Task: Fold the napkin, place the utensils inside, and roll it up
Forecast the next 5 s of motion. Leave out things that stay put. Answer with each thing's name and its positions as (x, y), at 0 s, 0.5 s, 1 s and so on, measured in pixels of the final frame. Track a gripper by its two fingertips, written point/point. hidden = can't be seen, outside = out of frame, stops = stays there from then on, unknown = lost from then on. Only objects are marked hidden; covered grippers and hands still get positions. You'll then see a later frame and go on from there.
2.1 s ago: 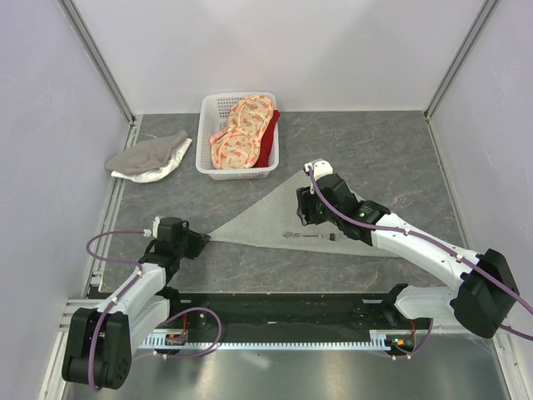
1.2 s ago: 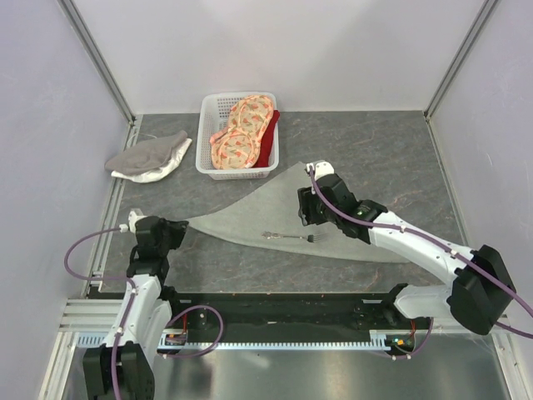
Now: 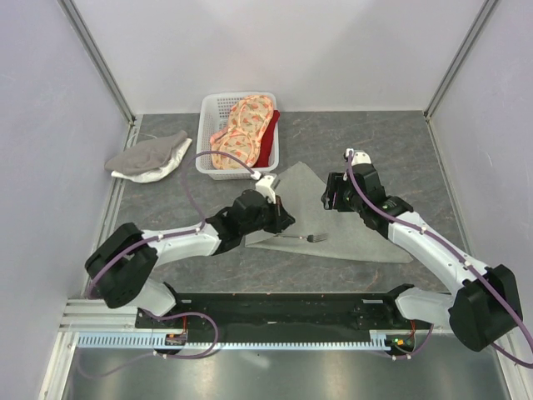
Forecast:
robot's left gripper: (294, 220)/(294, 220) (312, 233)/(312, 233) (323, 239)/(323, 239) (326, 241)/(326, 241) (325, 229)/(342, 239) (250, 178)/(273, 180) (223, 186)/(246, 188) (224, 188)/(247, 190) (227, 189)/(249, 192) stops
robot's right gripper: (323, 198)/(340, 198) (323, 197)/(340, 197) (323, 197)/(340, 197) (323, 199)/(341, 199) (329, 196)/(347, 197) (358, 209)/(378, 218) (377, 248)/(388, 263) (393, 251)/(402, 264) (397, 253)/(402, 262) (398, 258)/(399, 259) (397, 251)/(397, 251)

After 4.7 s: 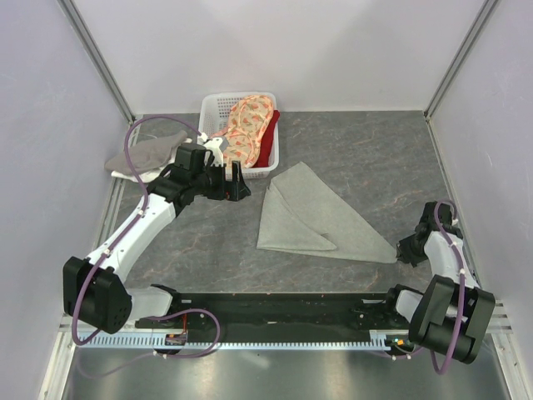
grey cloth napkin: (317, 222) (315, 221) (304, 216) (295, 212) stops
robot's left gripper: (227, 190)/(249, 192) (229, 191)/(251, 193) (229, 190)/(251, 193) (228, 190)/(250, 192) (224, 190)/(246, 190) (224, 192)/(246, 192) (225, 201)/(246, 199) (227, 219)/(247, 215) (228, 219)/(248, 214) (229, 218)/(248, 214) (235, 230)/(253, 227)
robot's right gripper: (399, 257)/(399, 257) (392, 243)/(392, 243) (338, 200)/(338, 200) (287, 198)/(287, 198) (266, 224)/(266, 224) (258, 233)/(263, 232) (264, 217)/(282, 215) (310, 238)/(329, 242) (309, 243)/(325, 247) (317, 248)/(325, 250) (322, 252)/(325, 253)

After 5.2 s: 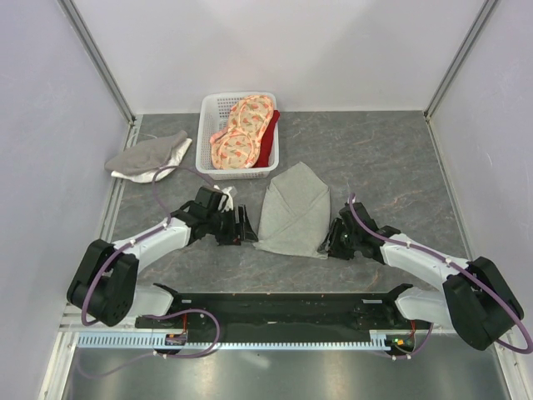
robot's left gripper: (241, 242)/(257, 239) (252, 245)/(261, 242) (260, 243)/(260, 243) (263, 238)/(263, 238) (269, 230)/(269, 230) (253, 240)/(257, 240) (245, 244)/(261, 243) (252, 239)/(264, 237) (256, 243)/(263, 242) (261, 244)/(261, 244) (259, 238)/(259, 238)
robot's right gripper: (319, 250)/(326, 253) (314, 248)/(327, 253) (313, 247)/(327, 253) (314, 247)/(327, 253) (314, 247)/(327, 253) (314, 247)/(327, 253) (314, 247)/(328, 253) (314, 247)/(328, 253) (315, 247)/(328, 253) (323, 237)/(340, 240) (275, 245)/(292, 232)

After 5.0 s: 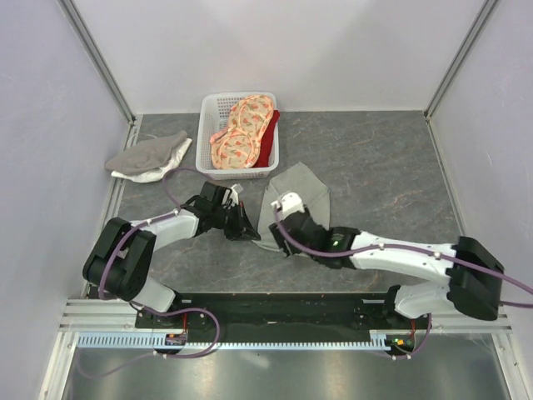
grey cloth napkin: (294, 213) (292, 215) (291, 215) (291, 215) (289, 217) (286, 222) (283, 228) stops
robot's left gripper: (260, 238)/(260, 238) (259, 238)/(259, 238) (256, 236)/(256, 236) (255, 236)/(255, 236) (248, 237)/(257, 230) (231, 234)/(245, 229) (233, 235)/(248, 233) (235, 240)/(251, 240) (234, 250)/(251, 248) (240, 240)/(251, 236) (250, 236)/(250, 236)
robot's right gripper: (279, 241)/(297, 229) (261, 257)/(275, 241) (272, 251)/(286, 238) (290, 250)/(297, 245) (291, 249)/(292, 249) (282, 254)/(282, 254) (277, 261)/(277, 261) stops

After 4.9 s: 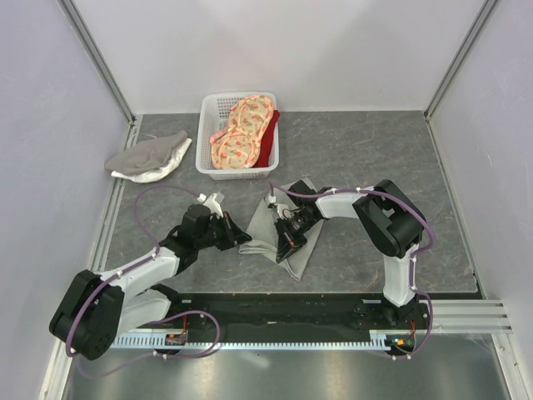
robot's left gripper: (250, 237)/(250, 237) (244, 243)/(244, 243) (234, 248)/(249, 245) (241, 250)/(249, 247) (244, 244)/(244, 244) (245, 242)/(245, 242) (243, 243)/(243, 243) (242, 242)/(242, 242) (239, 243)/(246, 236) (220, 228)/(234, 219) (232, 230)/(248, 229)
robot's right gripper: (278, 261)/(278, 261) (278, 261)/(278, 261) (278, 261)/(278, 261) (278, 261)/(278, 261) (280, 257)/(280, 257) (264, 252)/(278, 235) (254, 267)/(267, 244) (258, 264)/(268, 246) (262, 253)/(262, 253) (263, 256)/(263, 256) (265, 259)/(265, 259)

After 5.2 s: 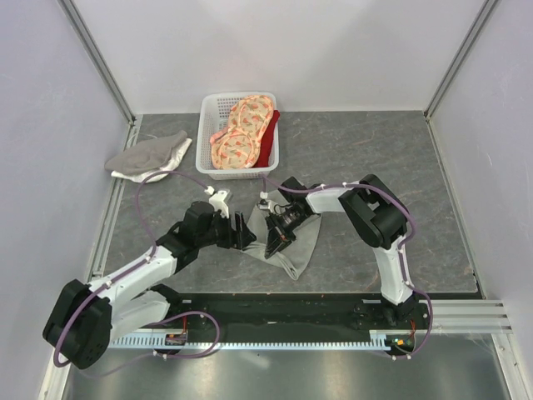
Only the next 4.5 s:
grey cloth napkin: (283, 232) (285, 229) (287, 227) (289, 224) (292, 221) (290, 220) (287, 219) (286, 220) (284, 226) (282, 230)
robot's left gripper: (239, 234)/(255, 236) (243, 236)/(258, 242) (248, 238)/(259, 242) (251, 236)/(259, 239) (260, 236)/(260, 236) (262, 237)/(262, 237) (259, 241)/(259, 241) (258, 242)/(258, 242) (257, 240)/(257, 240) (242, 220)/(259, 222)
robot's right gripper: (267, 257)/(267, 257) (267, 253)/(267, 253) (267, 249)/(267, 249) (267, 247)/(267, 247) (267, 238)/(273, 240) (284, 242)/(299, 233) (286, 272)/(299, 255) (294, 263)/(295, 263) (288, 266)/(288, 266) (290, 271)/(290, 271)

